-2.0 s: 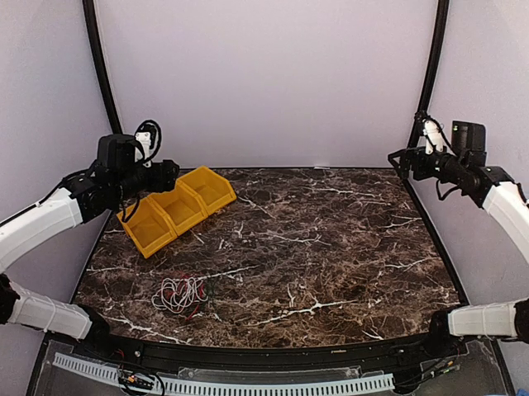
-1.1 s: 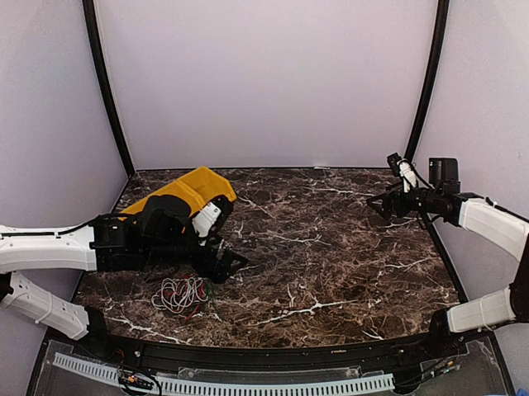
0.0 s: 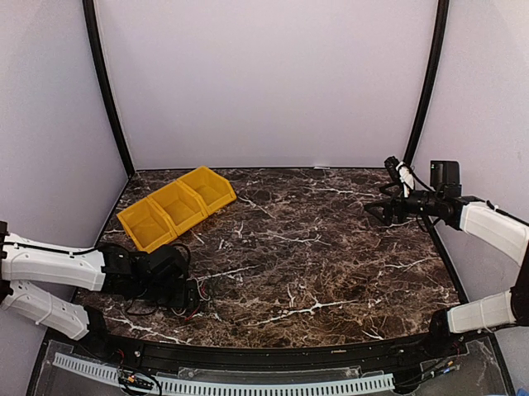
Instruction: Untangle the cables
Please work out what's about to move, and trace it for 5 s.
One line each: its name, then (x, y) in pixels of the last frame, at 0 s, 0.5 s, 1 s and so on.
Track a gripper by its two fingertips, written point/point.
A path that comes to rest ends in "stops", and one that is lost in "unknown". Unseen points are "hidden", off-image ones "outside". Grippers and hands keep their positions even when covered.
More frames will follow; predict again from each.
white cable: (179, 295) (243, 282) (282, 278) (282, 278) (282, 278) (282, 278) (282, 278) (285, 269) (282, 271) (281, 277) (279, 285)
short red cable: (187, 299) (245, 286) (284, 282) (283, 283) (283, 283) (283, 283) (283, 283) (274, 265) (269, 264) (244, 245) (186, 190)
long red cable: (186, 290) (245, 276) (282, 270) (281, 271) (281, 271) (281, 271) (281, 271) (279, 265) (275, 266) (274, 271) (269, 276)
dark green cable: (201, 297) (258, 283) (300, 276) (299, 276) (299, 276) (299, 276) (299, 275) (295, 270) (291, 271) (287, 281) (281, 288)
robot's left gripper: (169, 297)/(199, 297) (245, 281)/(269, 285) (249, 241)/(277, 258) (235, 251)/(251, 255) (251, 269)/(261, 269) (256, 267)/(262, 267) (257, 263)/(258, 263) (248, 228)/(249, 228) (240, 227)/(241, 227) (210, 186)/(211, 186) (139, 116)/(140, 115)
robot's right gripper: (365, 207)/(380, 189) (365, 210)/(380, 192) (360, 214)/(372, 197) (310, 233)/(313, 218) (284, 269)/(285, 253) (285, 271)/(286, 254) (281, 269)/(282, 249) (261, 255)/(264, 233) (254, 268)/(254, 257) (257, 273)/(257, 268) (261, 280)/(261, 277)

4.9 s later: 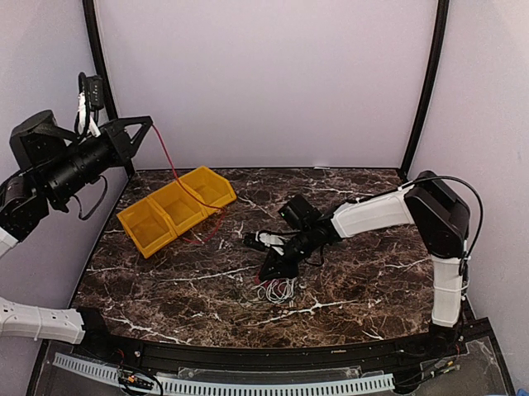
short red cable: (192, 195) (167, 178) (161, 198) (143, 215) (145, 224) (145, 228) stops
robot's left gripper: (151, 121)/(151, 120) (120, 117)/(121, 117) (128, 141)/(129, 141) (112, 155)/(113, 155) (129, 189)/(130, 189) (138, 202)/(139, 202) (142, 213)/(143, 213) (140, 221)/(147, 219) (124, 195)/(141, 191) (185, 198)/(198, 199) (237, 223)/(245, 231)
robot's right gripper: (261, 279)/(261, 277) (262, 280)/(263, 273) (293, 217)/(296, 199) (347, 208)/(354, 191) (357, 220)/(366, 203) (357, 220)/(367, 201) (357, 222)/(366, 202) (357, 222)/(366, 202) (357, 222)/(366, 203) (350, 227)/(359, 210) (315, 199)/(319, 181)

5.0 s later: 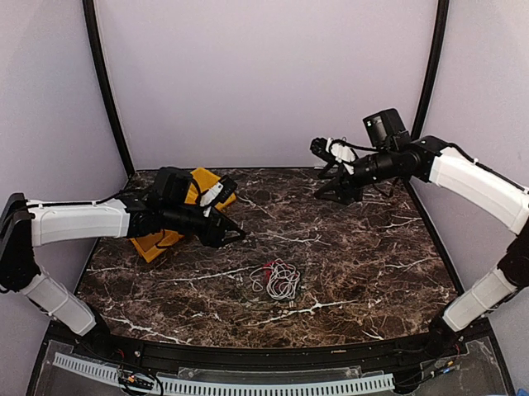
white cable: (280, 280) (280, 280) (280, 280) (280, 280) (280, 280) (279, 279) (274, 281) (266, 281) (269, 282) (284, 270) (301, 263)
long red cable: (272, 272) (272, 272) (272, 272) (272, 272) (272, 272) (269, 267) (258, 266) (235, 255) (209, 231) (174, 179) (179, 174)
dark green cable: (281, 286) (281, 286) (281, 286) (281, 286) (281, 286) (281, 286) (277, 287) (268, 288) (263, 289) (275, 281) (287, 276)
robot's left gripper: (237, 227)/(245, 236) (251, 254)/(259, 264) (259, 262)/(266, 271) (261, 260)/(267, 267) (265, 262)/(266, 264) (261, 250)/(261, 250) (248, 254)/(248, 255) (189, 204)/(190, 204) (158, 175)/(159, 175) (106, 112)/(107, 112) (117, 122)/(118, 122)
robot's right gripper: (315, 197)/(319, 178) (322, 224)/(325, 206) (322, 231)/(326, 212) (318, 236)/(321, 219) (301, 246)/(303, 232) (272, 260)/(275, 245) (256, 276)/(257, 273) (253, 277)/(254, 271) (256, 282)/(258, 275) (282, 267)/(286, 258) (296, 262)/(301, 252)

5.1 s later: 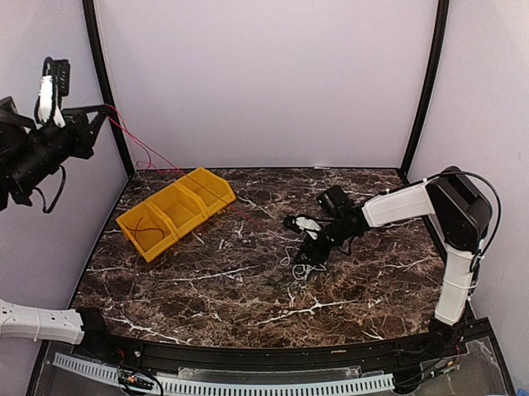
white cable: (303, 262) (312, 258) (322, 258) (322, 260) (322, 258) (336, 260) (342, 260) (341, 259) (340, 256) stops
long red cable: (180, 173) (181, 187) (220, 245) (235, 260) (208, 229) (115, 155) (91, 171) (176, 207) (223, 244) (236, 252) (236, 255)
dark green cable: (289, 276) (304, 270) (314, 270) (315, 270) (315, 268) (325, 268) (331, 267) stops
robot's left gripper: (106, 108)/(107, 108) (124, 120)/(125, 120) (173, 177)/(174, 177) (189, 200)/(190, 200) (153, 149)/(154, 149) (29, 41)/(30, 41) (85, 69)/(86, 69) (120, 115)/(122, 115) (192, 191)/(193, 191) (227, 201)/(228, 201) (223, 198)/(224, 198)
robot's right gripper: (297, 262)/(302, 252) (300, 260)/(305, 250) (313, 250)/(319, 238) (299, 254)/(303, 239) (297, 267)/(300, 256) (313, 263)/(315, 254) (322, 260)/(326, 250) (320, 234)/(325, 219) (321, 231)/(325, 216) (262, 208)/(264, 194) (263, 234)/(264, 221)

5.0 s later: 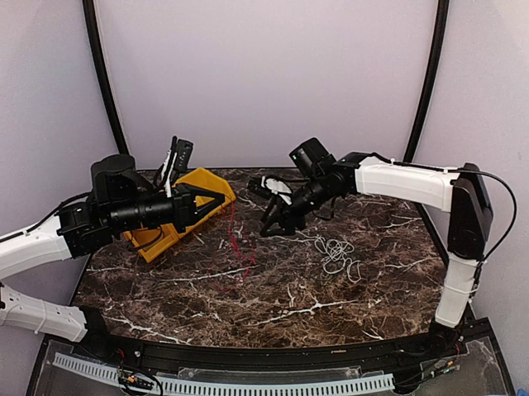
long red cable: (236, 255) (232, 253) (230, 255) (234, 258) (233, 269) stops
dark green cable: (331, 264) (331, 264) (330, 259) (328, 257) (327, 257) (327, 257) (327, 257) (326, 257) (320, 261) stops
robot's left gripper: (223, 198)/(224, 198) (215, 198)/(215, 199) (211, 202)/(211, 203) (214, 209)/(215, 209) (226, 233)/(240, 245) (264, 220)/(277, 231) (319, 214)/(326, 223) (314, 224)/(314, 225) (306, 233)/(309, 233) (277, 221)/(295, 225) (200, 258)/(219, 258)
robot's right gripper: (263, 234)/(264, 221) (343, 265)/(343, 248) (312, 236)/(309, 230) (307, 228)/(303, 231) (315, 226)/(309, 229) (318, 226)/(311, 228) (319, 225)/(312, 227) (320, 226)/(312, 226) (321, 221)/(313, 218) (322, 225)/(319, 213) (270, 244)/(274, 233)

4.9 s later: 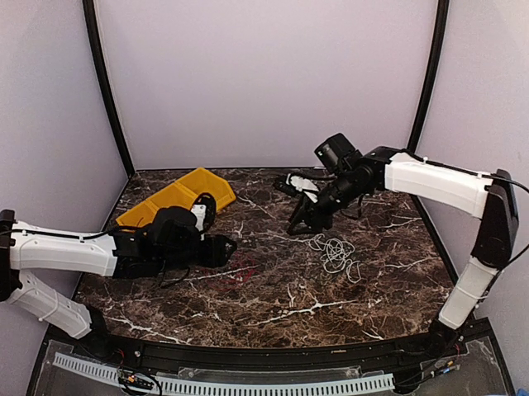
long red cable: (232, 273) (230, 270) (228, 269) (235, 216) (227, 214) (179, 206) (149, 198) (133, 190) (140, 205) (145, 217) (147, 228)
robot's left gripper: (217, 243)/(236, 245) (182, 267)/(202, 266) (193, 266)/(203, 265) (181, 256)/(182, 256) (158, 224)/(159, 224) (135, 181)/(136, 181) (111, 143)/(112, 142) (101, 115)/(102, 115) (116, 141)/(117, 141) (131, 193)/(132, 193) (126, 211)/(127, 211)
robot's right gripper: (288, 233)/(291, 222) (239, 262)/(244, 251) (237, 258)/(238, 257) (281, 188)/(282, 188) (278, 188)/(279, 188) (207, 207)/(207, 206) (187, 224)/(194, 213) (290, 227)/(294, 215) (328, 218)/(333, 206) (328, 222)/(334, 210) (328, 224)/(334, 211)

